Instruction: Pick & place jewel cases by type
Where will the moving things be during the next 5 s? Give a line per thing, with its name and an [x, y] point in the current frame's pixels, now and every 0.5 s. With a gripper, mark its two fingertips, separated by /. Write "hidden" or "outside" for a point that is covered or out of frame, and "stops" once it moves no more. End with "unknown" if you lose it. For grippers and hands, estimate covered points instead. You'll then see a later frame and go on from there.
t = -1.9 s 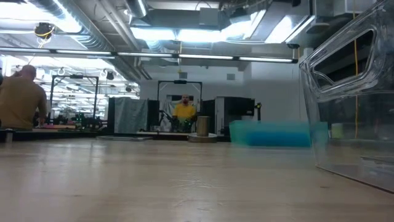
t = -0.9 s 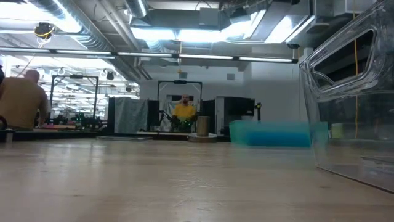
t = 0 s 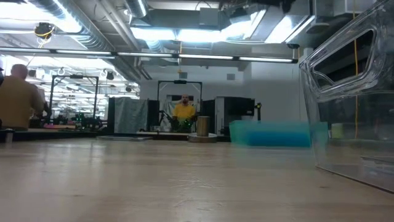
transparent jewel case: hidden hidden hidden hidden hidden hidden hidden hidden [368, 67] [375, 86] [383, 111]
robot's right gripper: outside [239, 9]/[240, 14] outside/[235, 6] outside outside outside outside outside outside outside outside

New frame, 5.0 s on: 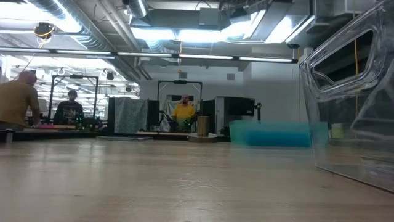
clear jewel case: [124, 138] [124, 138] [124, 138] [135, 140] [145, 141] [153, 143] [155, 144] [155, 144] [158, 144] [162, 144] [167, 144]
transparent jewel case: [383, 111] [368, 153] stops
robot's left gripper: outside outside [143, 71]/[145, 69] [125, 124]/[126, 124] [129, 136]/[129, 136] [152, 133]/[153, 133] [155, 84]/[156, 84] [114, 117]/[118, 115] [105, 144]/[127, 133] [122, 153]/[143, 141] [124, 152]/[144, 141]
robot's right gripper: outside outside [310, 7]/[315, 12] [259, 60]/[259, 60] [241, 65]/[241, 65] [247, 74]/[248, 74] [229, 110]/[229, 110] [196, 135]/[196, 135] [195, 136]/[195, 136] [195, 135]/[195, 135] [191, 124]/[191, 124]

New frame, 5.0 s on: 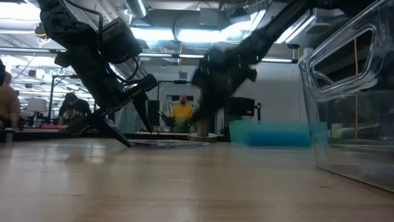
clear jewel case: [167, 144] [168, 142] [174, 144] [176, 144] [183, 134] [194, 119] [188, 116] [178, 116] [173, 127] [168, 142] [173, 142]
robot's left gripper: [124, 152]/[144, 141] [124, 152]/[144, 141] [132, 151]/[150, 139] [135, 150]/[152, 138] [151, 136]/[165, 124] [179, 101]/[187, 89] [178, 105]/[185, 93] [187, 89]/[192, 77] [176, 105]/[184, 93] [124, 127]/[136, 121] [134, 145]/[146, 138]
robot's right gripper: [191, 124]/[191, 124] [196, 134]/[196, 134] [198, 139]/[198, 139] [203, 139]/[203, 139] [204, 140]/[204, 140] [198, 136]/[198, 136] [201, 138]/[201, 138] stops

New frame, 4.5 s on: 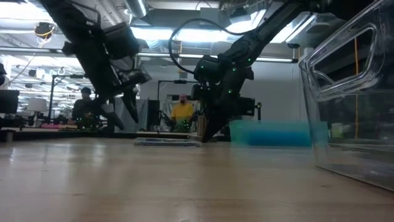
clear jewel case: [168, 142] [173, 142] [178, 142] [186, 143] [200, 144] [213, 146] [211, 146] [212, 143] [215, 145] stops
robot's left gripper: [124, 127]/[136, 121] [134, 145]/[146, 138] [149, 141]/[160, 132] [150, 139]/[161, 130] [157, 133]/[167, 123] [157, 134]/[168, 123] [154, 144]/[166, 134] [177, 144]/[189, 132] [176, 146]/[188, 133] [174, 149]/[186, 136] [168, 154]/[181, 140]
robot's right gripper: [201, 138]/[201, 138] [201, 138]/[201, 138] [203, 138]/[202, 138] [201, 136]/[201, 136] [193, 138]/[193, 138] [200, 108]/[200, 108] [237, 147]/[237, 147] [235, 142]/[235, 142] [237, 133]/[237, 133] [240, 142]/[240, 142] [245, 132]/[245, 132]

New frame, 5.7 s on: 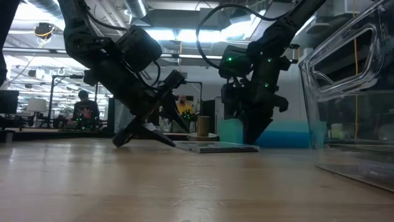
clear jewel case: [216, 147] [212, 147] [212, 145] [213, 137] [217, 129] [224, 125] [228, 126] [231, 126] [221, 129] [204, 138] [187, 146]
translucent teal bin: [273, 134] [275, 133] [286, 134] [287, 134] [286, 134] [286, 134] [290, 134] stops
robot's left gripper: [168, 153]/[181, 141] [168, 152]/[180, 141] [184, 139]/[195, 127] [196, 104]/[204, 90] [193, 110]/[202, 97] [200, 101]/[208, 87] [203, 100]/[212, 86] [207, 100]/[217, 86] [208, 95]/[217, 81] [193, 88]/[200, 77] [177, 102]/[185, 92]
robot's right gripper: [242, 150]/[242, 150] [236, 148]/[236, 148] [238, 149]/[238, 149] [239, 149]/[239, 149] [241, 150]/[241, 150] [240, 149]/[240, 149] [238, 142]/[238, 142] [232, 128]/[232, 129] [227, 125]/[226, 126] [198, 116]/[198, 116] [203, 124]/[203, 124]

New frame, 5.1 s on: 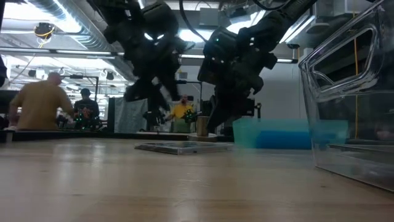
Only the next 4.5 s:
clear jewel case: [184, 147] [184, 147] [188, 147] [183, 146] [184, 146] [185, 133] [182, 119] [170, 110] [151, 78] hidden
robot's left gripper: [172, 107]/[180, 98] [134, 138]/[144, 129] [140, 145]/[151, 138] [141, 143]/[151, 136] [143, 150]/[155, 142] [156, 113]/[165, 103] [170, 108]/[178, 98] [170, 102]/[171, 101] [139, 41]/[139, 39] outside
robot's right gripper: [205, 125]/[205, 126] [213, 139]/[213, 139] [216, 146]/[216, 146] [216, 145]/[216, 146] [214, 145]/[214, 145] [214, 145]/[214, 145] [209, 143]/[209, 143] [204, 130]/[203, 130] [191, 49]/[192, 50] outside

